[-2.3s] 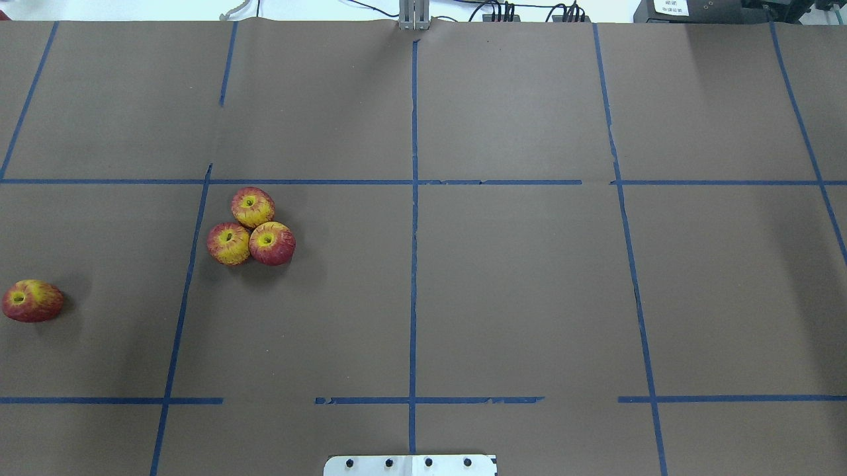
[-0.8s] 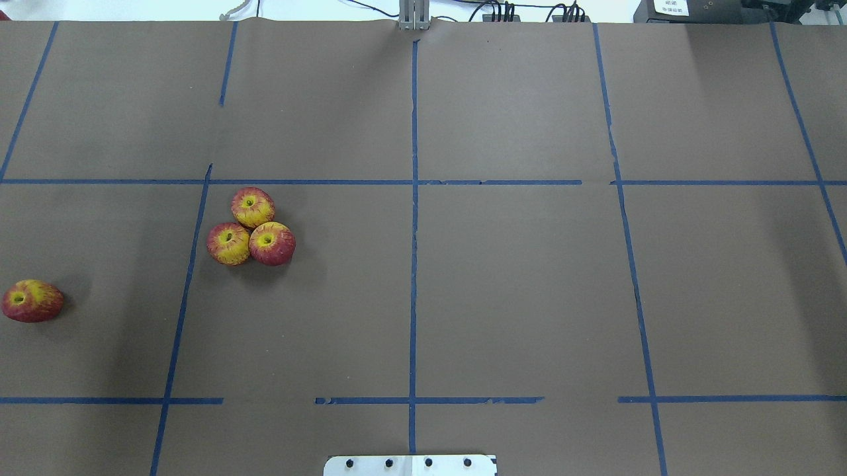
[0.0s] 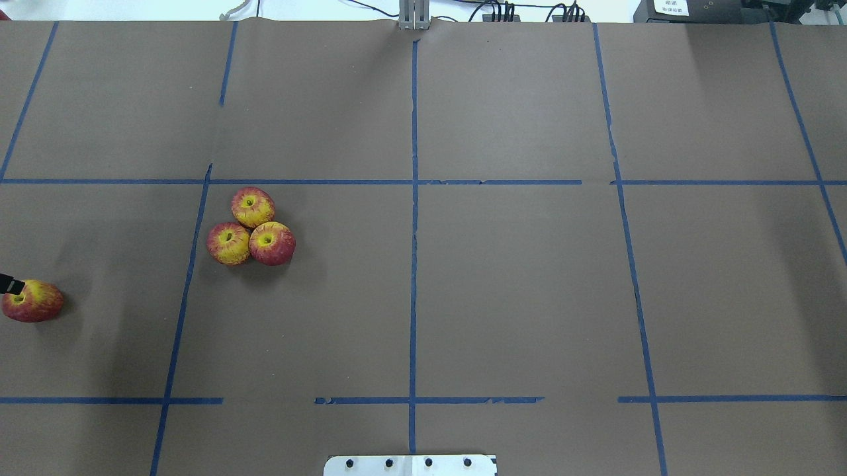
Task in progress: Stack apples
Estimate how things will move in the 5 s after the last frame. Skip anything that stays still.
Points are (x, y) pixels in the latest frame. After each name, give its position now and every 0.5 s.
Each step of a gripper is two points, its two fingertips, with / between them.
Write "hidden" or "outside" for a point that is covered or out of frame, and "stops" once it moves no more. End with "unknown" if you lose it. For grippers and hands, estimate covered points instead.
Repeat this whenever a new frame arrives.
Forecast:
red-yellow apple: (33, 300) (33, 300) (33, 300) (33, 300) (33, 300) (75, 282) (131, 259) (191, 240) (232, 228) (235, 224) (237, 223)
robot's left gripper: outside/(17, 288) outside/(34, 302) (5, 286)/(47, 303) (21, 288)/(61, 304) (22, 292)/(60, 308) (37, 285)/(68, 297) (106, 254)/(141, 255) (189, 244)/(225, 236) (223, 229)/(262, 220) stops

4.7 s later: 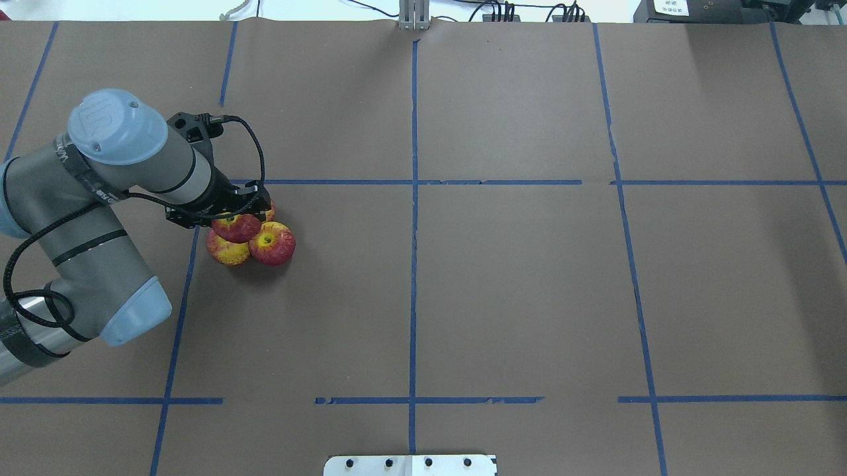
robot's left gripper: (221, 225)/(260, 217) (223, 227)/(262, 219) (227, 228)/(265, 220) (227, 228)/(265, 220) (219, 225)/(269, 215) (204, 209)/(256, 198) (138, 163)/(198, 155) (9, 150)/(73, 157) outside outside outside

